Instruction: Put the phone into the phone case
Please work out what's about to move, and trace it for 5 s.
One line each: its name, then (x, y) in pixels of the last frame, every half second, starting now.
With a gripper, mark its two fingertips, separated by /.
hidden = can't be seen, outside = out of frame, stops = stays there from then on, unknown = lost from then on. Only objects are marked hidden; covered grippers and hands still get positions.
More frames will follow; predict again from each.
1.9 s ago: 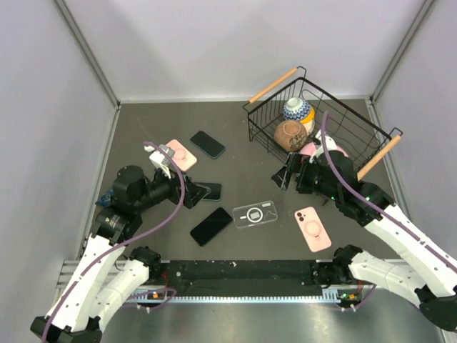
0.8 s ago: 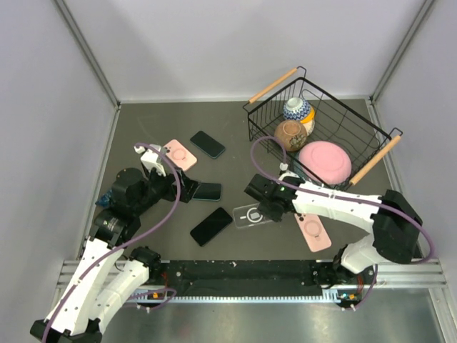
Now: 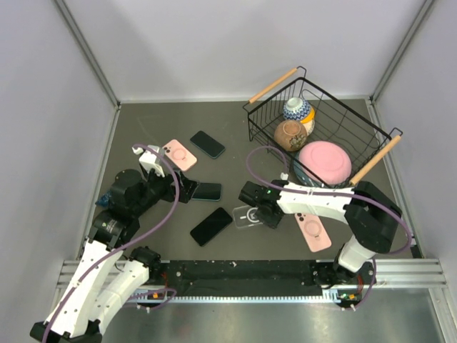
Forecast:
clear phone case: (255, 214) (256, 224) (260, 219) stops
robot's left gripper: (177, 177)/(198, 181) (176, 176)/(197, 181) (180, 179)/(200, 184) (196, 201)/(215, 206) (199, 212)/(219, 214) (209, 209)/(229, 219) (205, 210)/(220, 227) (207, 213)/(221, 230) (212, 215)/(225, 232) (213, 216)/(225, 229) (217, 215)/(231, 221)
robot's right gripper: (263, 220)/(268, 224) (270, 221)/(270, 221) (270, 211)/(270, 211) (256, 201)/(272, 199) (264, 202)/(283, 199) (267, 206)/(284, 201) (287, 200)/(303, 196) (289, 200)/(306, 196) (290, 200)/(306, 196) (290, 203)/(305, 200) (258, 218)/(270, 216)

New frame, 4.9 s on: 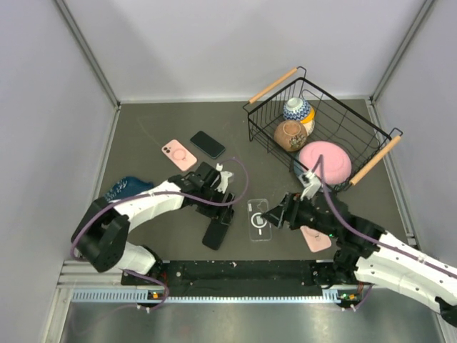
clear phone case: (260, 219) (260, 219) (260, 219) (260, 219) (260, 219) (260, 219) (259, 220) (252, 220) (245, 220) stops
black phone: (218, 228) (230, 218) (233, 218) (236, 219) (265, 214) (266, 216) (258, 217) (248, 218) stops
robot's left gripper: (215, 216)/(229, 223) (225, 208)/(239, 209) (227, 211)/(239, 209) (226, 211)/(240, 209) (224, 207)/(237, 208) (225, 210)/(237, 211) (224, 213)/(231, 213) (225, 220)/(225, 220) (224, 220)/(227, 220) (227, 219)/(232, 218) (230, 219)/(236, 218)
robot's right gripper: (262, 214)/(274, 213) (241, 226)/(252, 225) (236, 222)/(239, 222) (239, 222)/(239, 222) (268, 216)/(268, 216) (269, 219)/(269, 219) (262, 219)/(262, 219) (250, 219)/(250, 219) (250, 220)/(252, 220) (254, 221)/(265, 221) (247, 222)/(260, 222)

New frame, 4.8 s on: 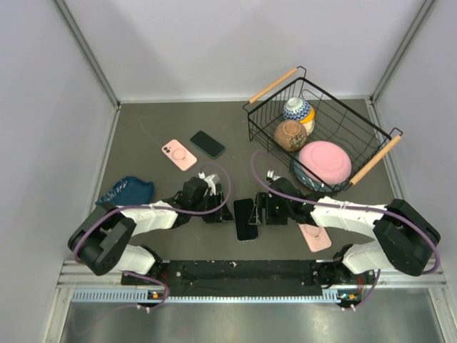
clear phone case: (246, 220) (244, 220) (243, 223) (241, 223) (240, 223) (241, 223) (242, 209) (236, 206) (235, 209) (235, 216) (235, 221)
black phone: (246, 219) (244, 220) (243, 222) (241, 223) (240, 223) (240, 222) (241, 209) (236, 206) (235, 209) (235, 216) (235, 221)
robot's left gripper: (229, 220)/(234, 219) (232, 219)/(238, 219) (232, 224)/(235, 223) (231, 225)/(234, 224) (231, 226)/(234, 225) (226, 222)/(236, 221) (218, 203)/(227, 205) (228, 207)/(233, 210) (232, 212)/(232, 212) (232, 220)/(232, 221) (232, 225)/(232, 225)
robot's right gripper: (251, 222)/(265, 222) (240, 223)/(254, 223) (240, 223)/(252, 224) (237, 222)/(248, 223) (241, 221)/(244, 222) (244, 221)/(244, 221) (247, 209)/(247, 209) (243, 206)/(243, 206) (242, 209)/(244, 207) (240, 202)/(245, 196) (238, 199)/(238, 199)

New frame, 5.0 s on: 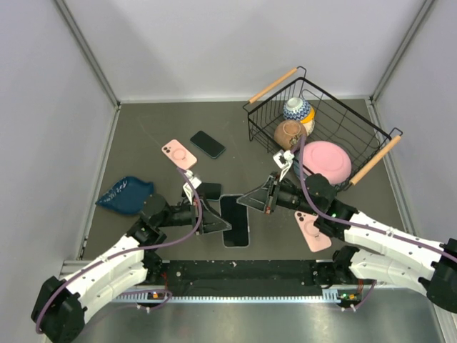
clear phone case: (235, 221) (234, 224) (234, 226) (234, 219) (235, 216) (239, 215) (245, 215) (247, 215) stops
black phone: (235, 221) (234, 224) (234, 226) (234, 219) (235, 216) (239, 215) (245, 215) (247, 215) stops
robot's left gripper: (232, 225)/(232, 225) (231, 215)/(232, 219) (232, 212)/(232, 212) (229, 205)/(229, 205) (229, 203)/(230, 203) (213, 191)/(225, 195) (194, 187)/(212, 191) (189, 192)/(208, 194) (190, 197)/(209, 198) (190, 196)/(210, 197) (183, 194)/(204, 191)
robot's right gripper: (238, 199)/(238, 199) (237, 203)/(237, 203) (238, 204)/(238, 204) (238, 222)/(241, 217) (240, 227)/(240, 227) (246, 223)/(246, 223) (251, 224)/(251, 224) (251, 221)/(253, 221) (254, 222)/(261, 223) (256, 217)/(258, 217) (256, 224)/(257, 224)

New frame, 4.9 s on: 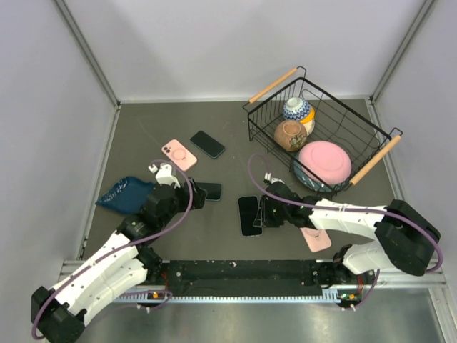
robot's left gripper: (185, 194)/(205, 192) (165, 190)/(182, 177) (169, 166)/(188, 154) (173, 167)/(191, 158) (176, 166)/(194, 155) (179, 166)/(192, 157) (175, 168)/(192, 158) (176, 169)/(195, 159) (179, 168)/(197, 157) (180, 168)/(197, 158) (178, 176)/(195, 168)
robot's right gripper: (255, 224)/(257, 224) (257, 223)/(258, 223) (249, 219)/(267, 217) (256, 212)/(274, 208) stops

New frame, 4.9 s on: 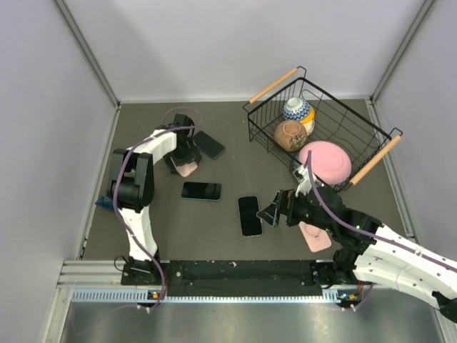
pink phone case: (181, 160) (185, 163) (202, 185) (212, 200) (218, 209) (221, 213) (220, 208) hidden (220, 224) (219, 226) (218, 228)
robot's left gripper: (179, 173)/(195, 164) (180, 173)/(198, 166) (197, 194)/(211, 189) (202, 206)/(213, 204) (204, 207)/(213, 207) (209, 211)/(210, 211) (212, 206)/(212, 206) (219, 212)/(219, 212) (223, 226)/(225, 229) (217, 230)/(230, 240) (195, 203)/(217, 204)
robot's right gripper: (259, 213)/(276, 209) (255, 211)/(273, 208) (243, 193)/(260, 196) (223, 196)/(235, 204) (219, 199)/(228, 207) (221, 198)/(231, 206) (241, 183)/(253, 185) (270, 187)/(282, 187) (283, 188)/(296, 188) stops

